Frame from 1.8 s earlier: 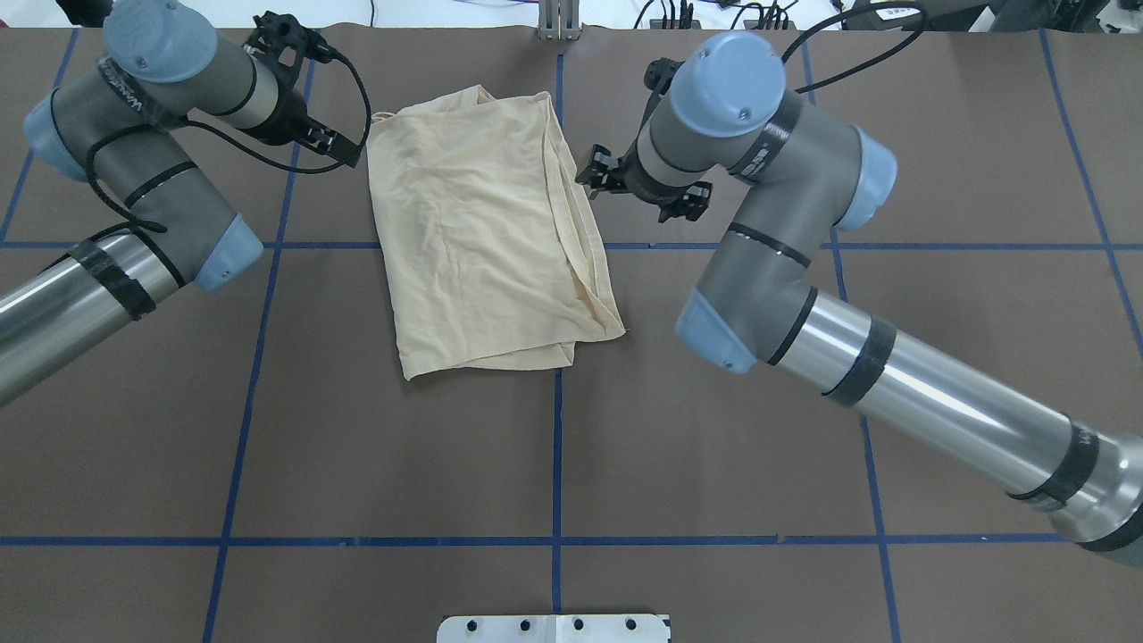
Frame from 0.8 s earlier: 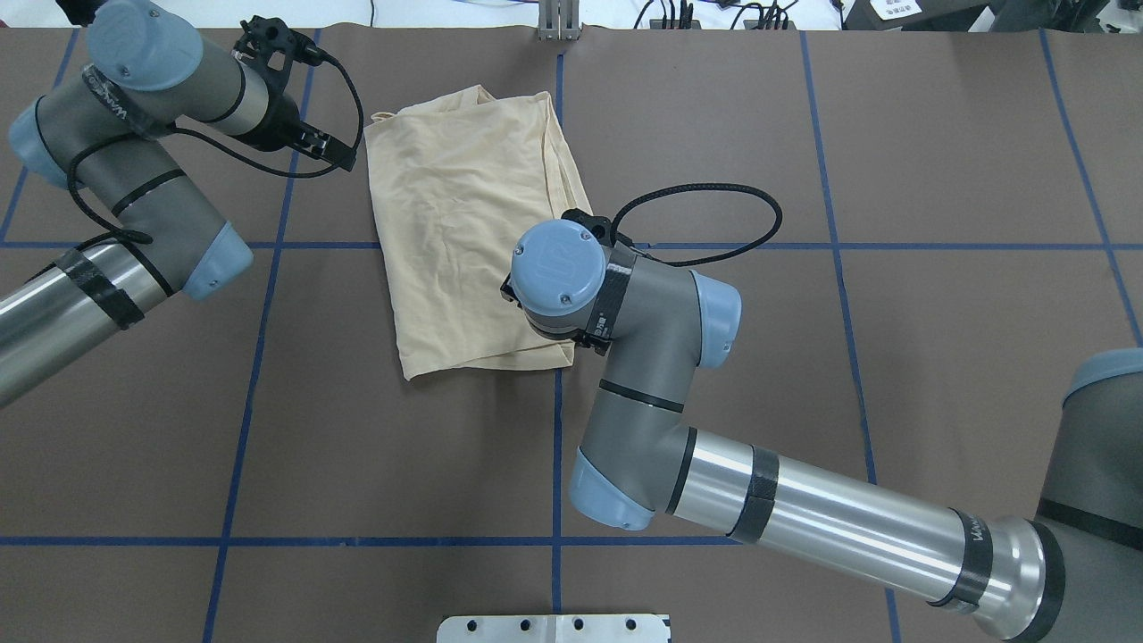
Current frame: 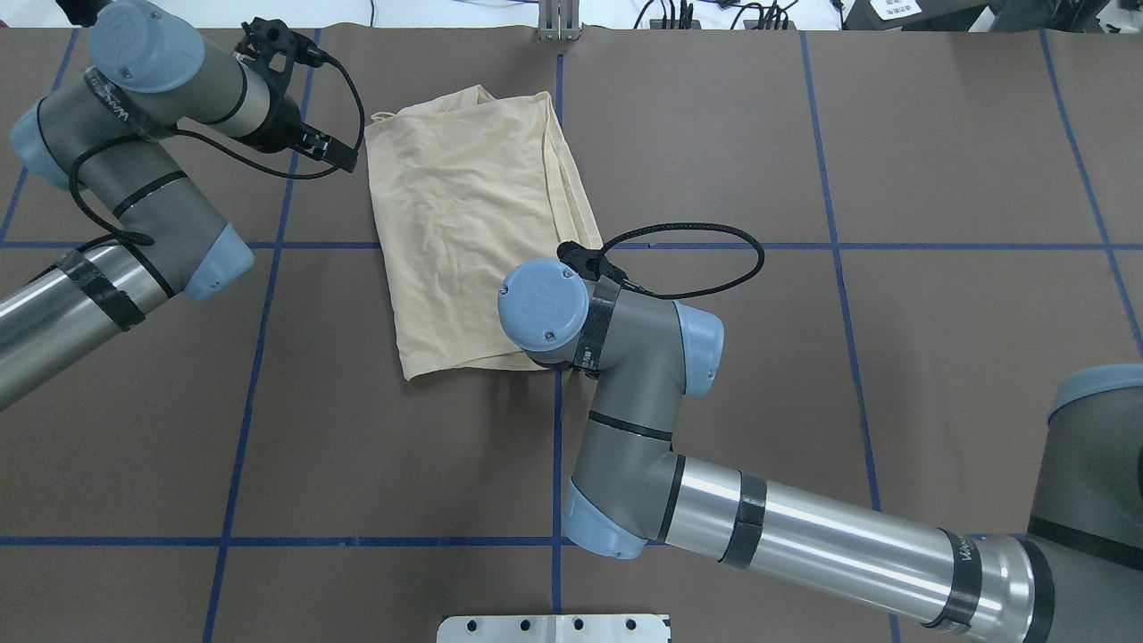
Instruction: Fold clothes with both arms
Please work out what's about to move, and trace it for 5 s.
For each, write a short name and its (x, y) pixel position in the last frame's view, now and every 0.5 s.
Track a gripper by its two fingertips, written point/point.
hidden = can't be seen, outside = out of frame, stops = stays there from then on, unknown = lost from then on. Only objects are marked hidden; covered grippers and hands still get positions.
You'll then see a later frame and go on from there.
cream folded garment: (488, 238) (488, 238) (503, 265) (520, 296) (528, 314) (532, 327) (536, 338) stops
robot's left gripper: (300, 142)/(353, 166) (299, 143)/(352, 167) (297, 145)/(350, 169) (297, 146)/(350, 170) (296, 148)/(349, 172) (299, 148)/(352, 171) (324, 209)/(380, 225) (364, 365)/(426, 366) (405, 466)/(467, 455) (422, 493)/(471, 484) (432, 494)/(475, 486)
robot's right gripper: (538, 338)/(578, 363) (550, 348)/(558, 353) (562, 337)/(565, 339) (592, 388)/(596, 390) (577, 446)/(581, 448) (573, 447)/(601, 463) (597, 405)/(669, 432) (655, 384)/(729, 403) (674, 365)/(749, 379) stops

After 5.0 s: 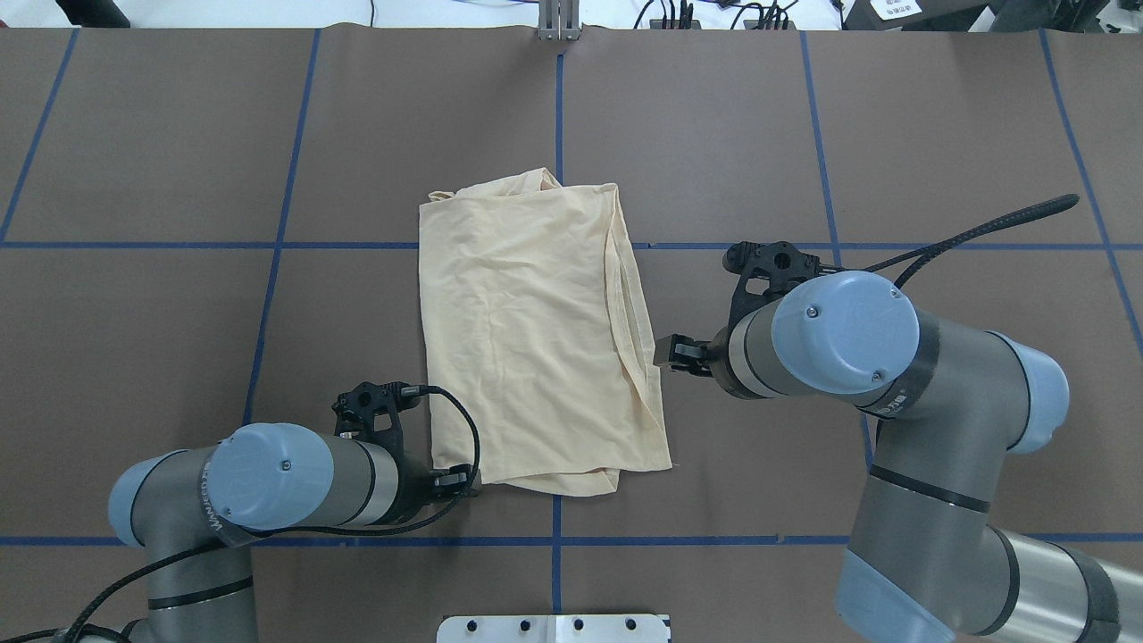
robot's left gripper: (431, 494)/(475, 487) (434, 488)/(475, 481) (433, 480)/(470, 473) (453, 474)/(454, 474) stops
robot's right gripper: (674, 364)/(748, 378) (674, 364)/(748, 378) (674, 364)/(748, 378) (673, 371)/(746, 387) (649, 429)/(716, 457) (610, 442)/(660, 475) (592, 438)/(634, 468) (594, 441)/(629, 466) (590, 443)/(621, 465) (586, 444)/(610, 462) (594, 449)/(596, 451)

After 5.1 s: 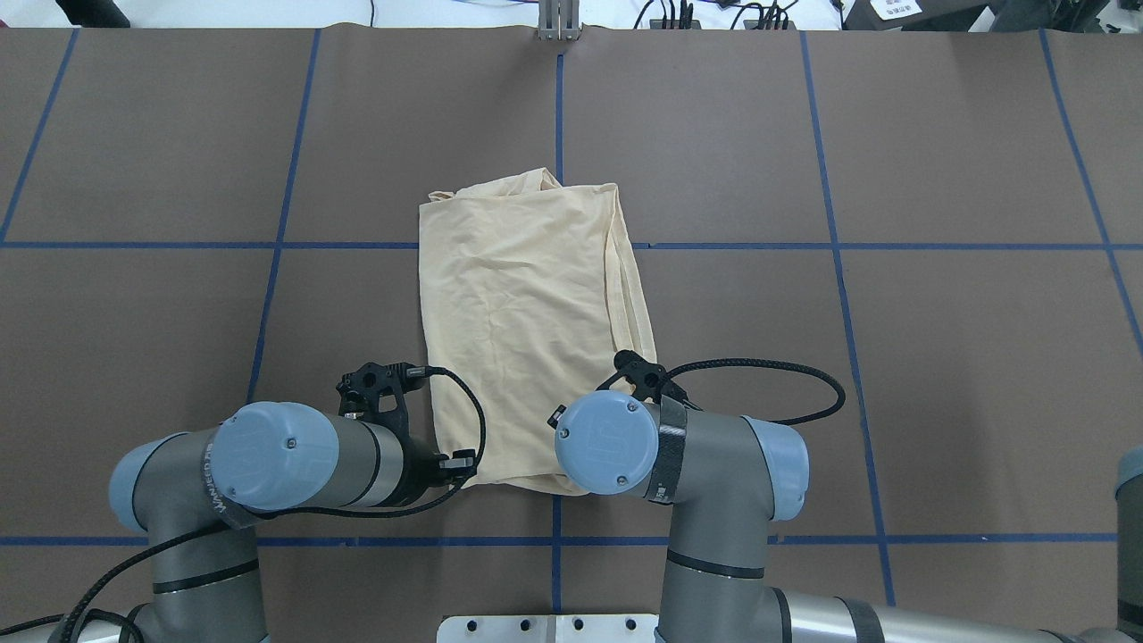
cream folded garment: (536, 338) (545, 370) (552, 397) (555, 391) (554, 362) (551, 346) stops
robot's left gripper: (459, 474)/(460, 474) (470, 489)/(471, 489) (462, 527)/(464, 527) (476, 450)/(477, 450) (444, 337)/(446, 337) (439, 302)/(440, 302) (433, 288)/(434, 288) (410, 267)/(443, 270) (352, 234)/(414, 248) stops
robot's right gripper: (594, 448)/(596, 450) (613, 467)/(615, 469) (631, 518)/(634, 520) (628, 420)/(630, 422) (604, 326)/(606, 328) (589, 289)/(591, 291) (589, 272)/(593, 274) (555, 238)/(600, 265) (532, 276)/(592, 309) (526, 325)/(586, 349) (526, 308)/(587, 319)

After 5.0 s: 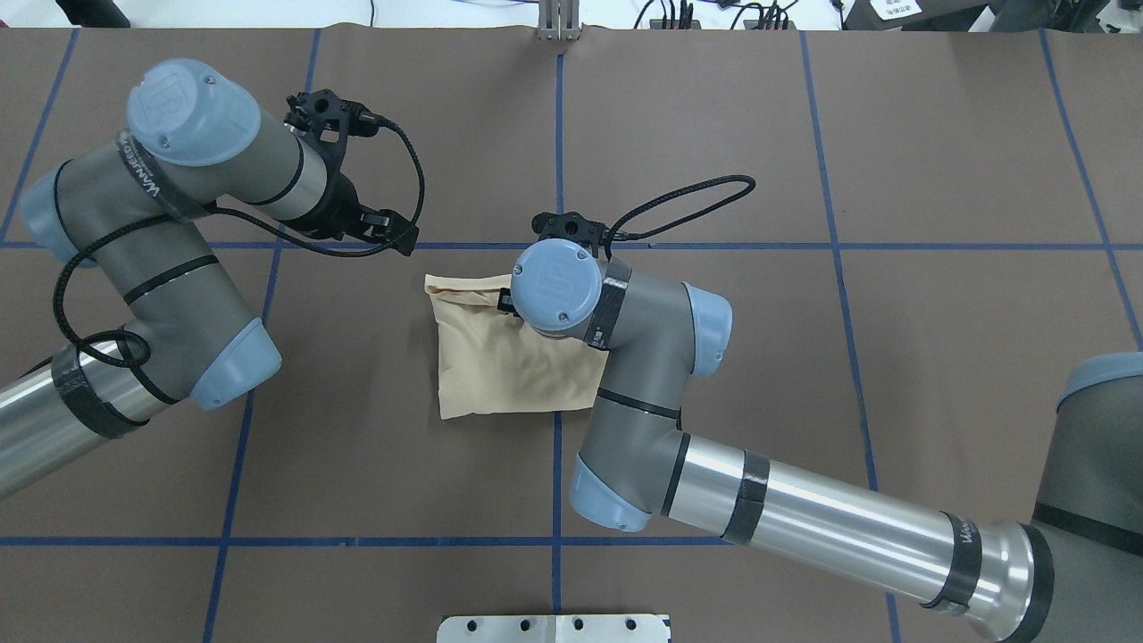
robot's left gripper: (347, 233)/(409, 248) (347, 233)/(409, 248) (348, 232)/(411, 247) (352, 242)/(415, 251) (370, 266)/(434, 271) (298, 209)/(367, 229) (55, 114)/(128, 158) outside outside outside outside
robot's right gripper: (526, 311)/(588, 323) (525, 246)/(587, 254) (535, 194)/(597, 202) (550, 170)/(613, 179) (622, 141)/(685, 149) (816, 129)/(885, 124) (1055, 176)/(1125, 156) outside outside outside outside

